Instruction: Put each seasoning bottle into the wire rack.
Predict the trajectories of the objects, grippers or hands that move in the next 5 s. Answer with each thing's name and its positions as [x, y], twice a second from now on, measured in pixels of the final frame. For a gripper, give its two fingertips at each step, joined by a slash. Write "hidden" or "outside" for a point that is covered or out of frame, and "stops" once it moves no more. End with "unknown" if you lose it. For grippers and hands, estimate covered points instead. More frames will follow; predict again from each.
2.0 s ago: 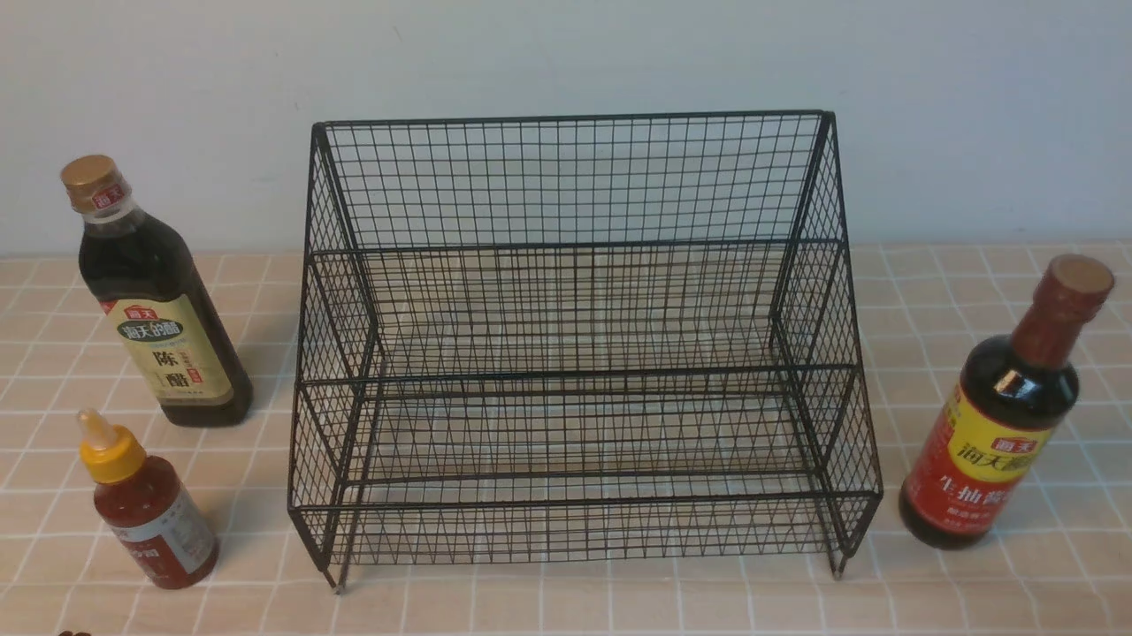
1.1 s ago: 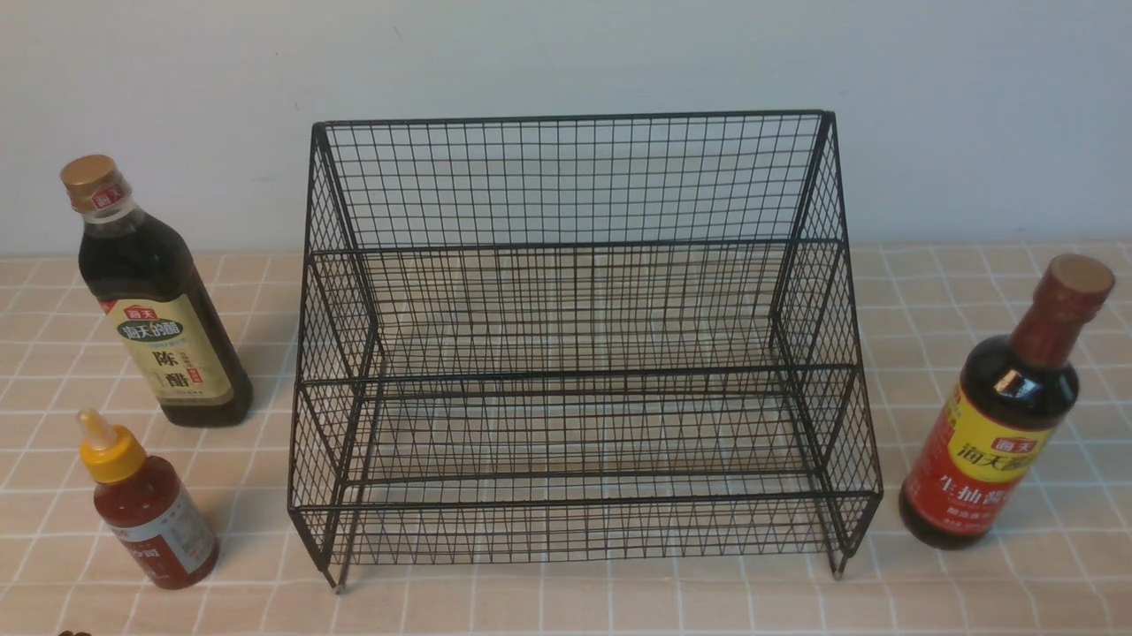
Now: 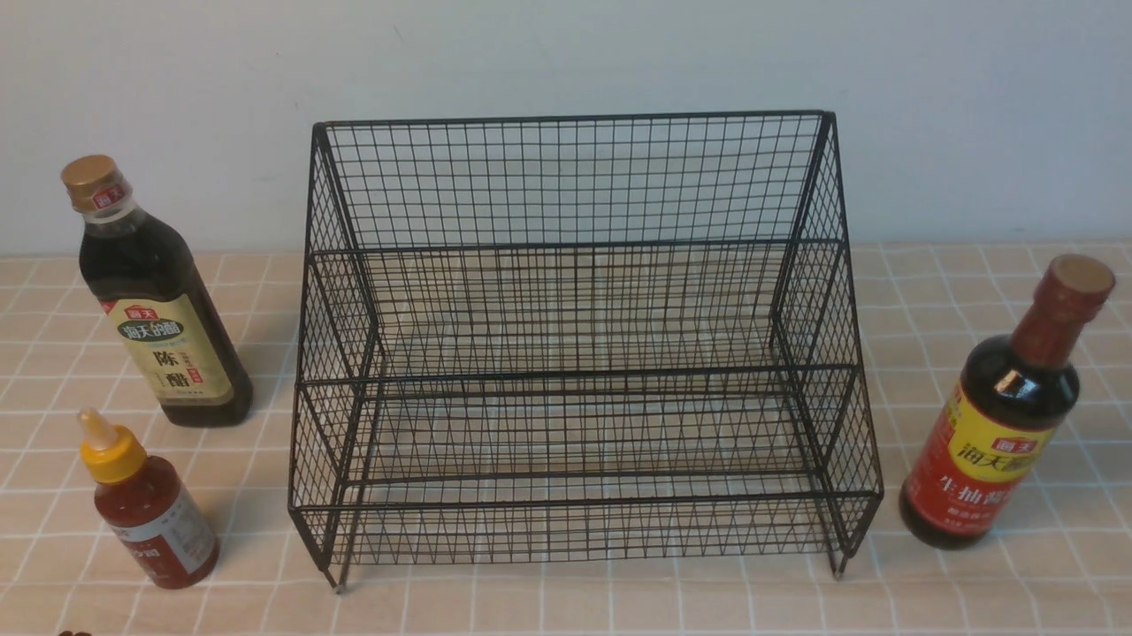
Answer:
soy sauce bottle with red and yellow label: [998, 417] [998, 417] [998, 417] [1003, 423] [938, 325] [855, 201] [772, 237] [745, 309] [738, 316] stops
right gripper: outside outside [996, 237]/[1012, 313] [993, 281]/[1009, 350] [914, 174]/[922, 223] [816, 29]/[814, 55] [711, 75]/[710, 127] [707, 165]/[690, 205] [796, 129]/[767, 175] [1114, 122]/[1107, 159] outside

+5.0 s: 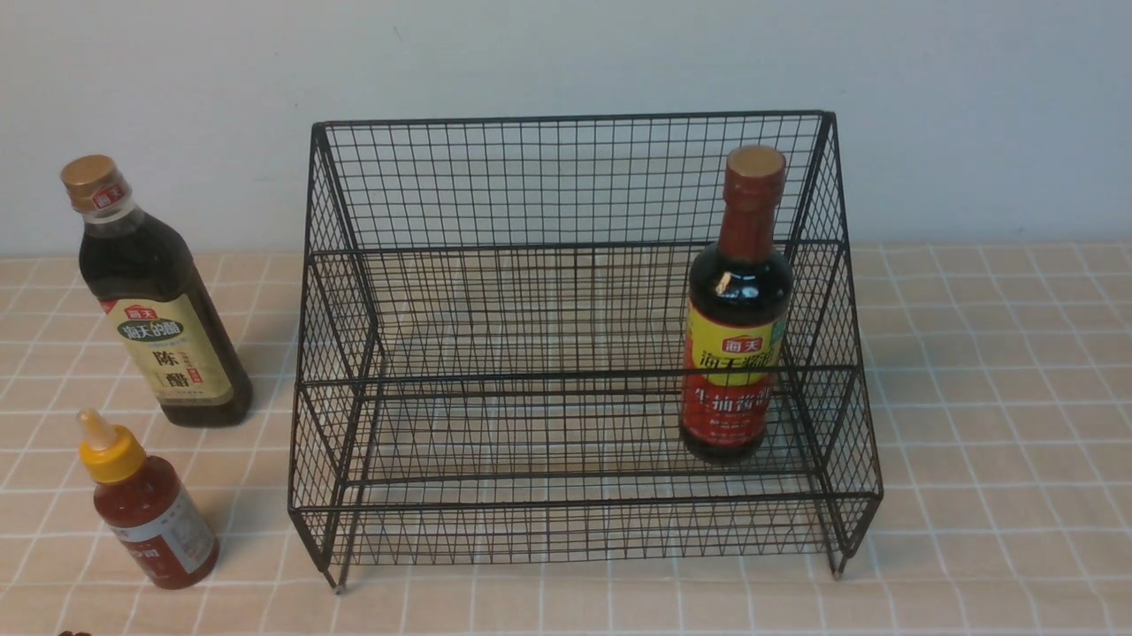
red sauce squeeze bottle with yellow cap: [149, 507] [149, 507] [149, 507] [149, 507] [149, 507] [149, 507] [149, 507] [149, 507] [149, 507] [138, 494] [132, 440]
left gripper: outside outside outside outside outside outside outside [26, 380]/[88, 493] [117, 367]/[173, 438] [144, 391]/[197, 449] [143, 336]/[196, 409]

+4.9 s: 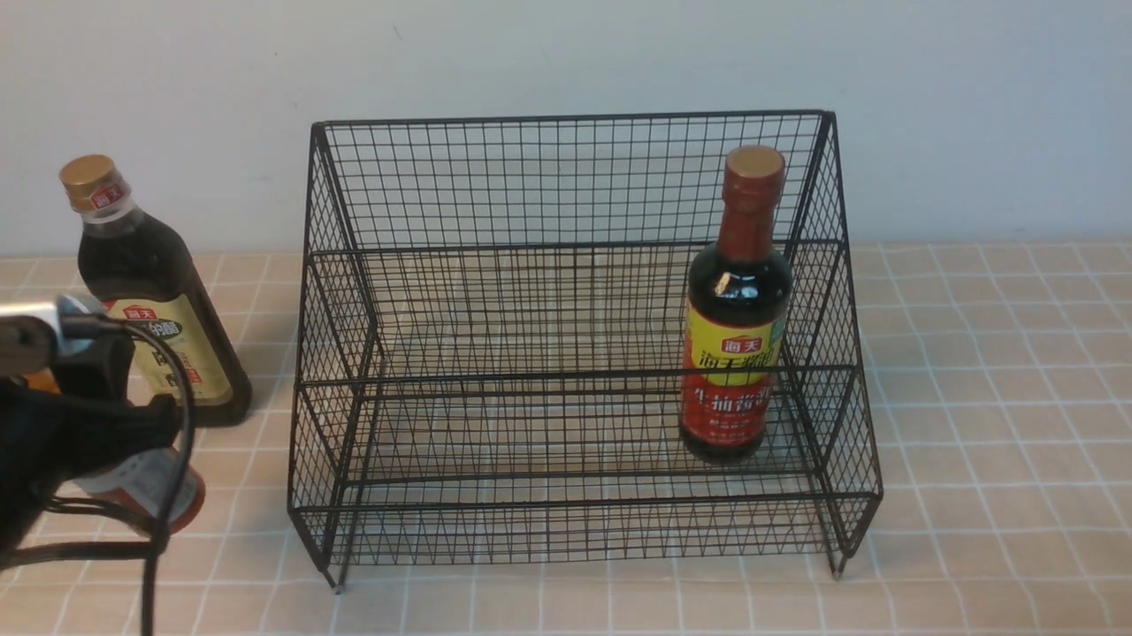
red sauce squeeze bottle with yellow cap: [111, 447] [214, 413] [317, 380] [368, 407] [406, 451] [414, 459] stops
left gripper: [120, 345]/[177, 413] [235, 300]/[274, 390] [350, 255]/[371, 367] [409, 291]/[428, 391] [454, 347]/[474, 427] [384, 209]/[397, 322] [179, 64]/[226, 161] [71, 53]/[134, 108] [74, 113]/[120, 134] [92, 97]/[156, 115] [125, 142]/[184, 163]

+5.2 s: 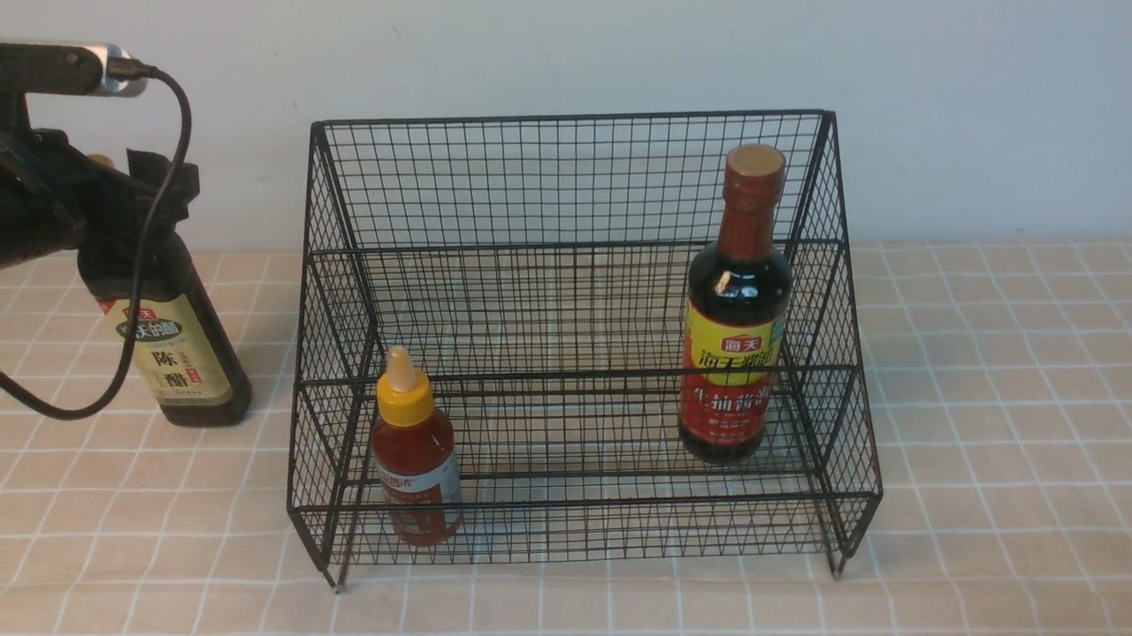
dark vinegar bottle with beige label: [157, 302] [126, 249] [92, 129] [163, 65] [302, 68] [355, 94] [370, 154] [408, 217] [413, 226] stops
left gripper: [136, 157]/[193, 178] [106, 110]/[149, 134] outside outside outside outside [369, 7]/[417, 12] [410, 52]/[461, 93] [419, 71]/[468, 117] [411, 28]/[457, 77] outside

